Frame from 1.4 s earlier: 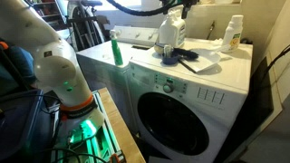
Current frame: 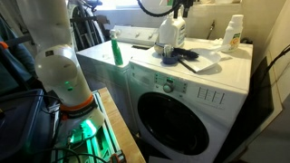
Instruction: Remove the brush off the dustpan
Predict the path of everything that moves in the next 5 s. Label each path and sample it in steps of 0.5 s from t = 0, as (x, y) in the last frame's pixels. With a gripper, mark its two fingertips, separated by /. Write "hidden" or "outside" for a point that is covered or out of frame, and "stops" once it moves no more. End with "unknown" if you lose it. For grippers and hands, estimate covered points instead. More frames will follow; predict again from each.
gripper: (185, 18)/(176, 19) (185, 20)/(178, 21) (172, 26)/(172, 28) (165, 33)/(170, 35) (169, 35)/(175, 35) (172, 41)/(178, 40) (171, 47)/(176, 46) (170, 49)/(176, 49) (171, 51)/(173, 51) stops

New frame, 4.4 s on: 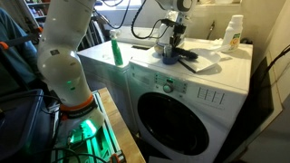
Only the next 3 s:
dark blue hand brush: (179, 51) (178, 51) (184, 47) (193, 34) (196, 29) (198, 27) (199, 24)
gripper: (171, 52)/(172, 52) (171, 53)/(172, 53) (176, 46)/(177, 46) (185, 37)/(185, 37) (192, 30)/(192, 30) (194, 29)/(193, 29) (196, 30)/(195, 30)

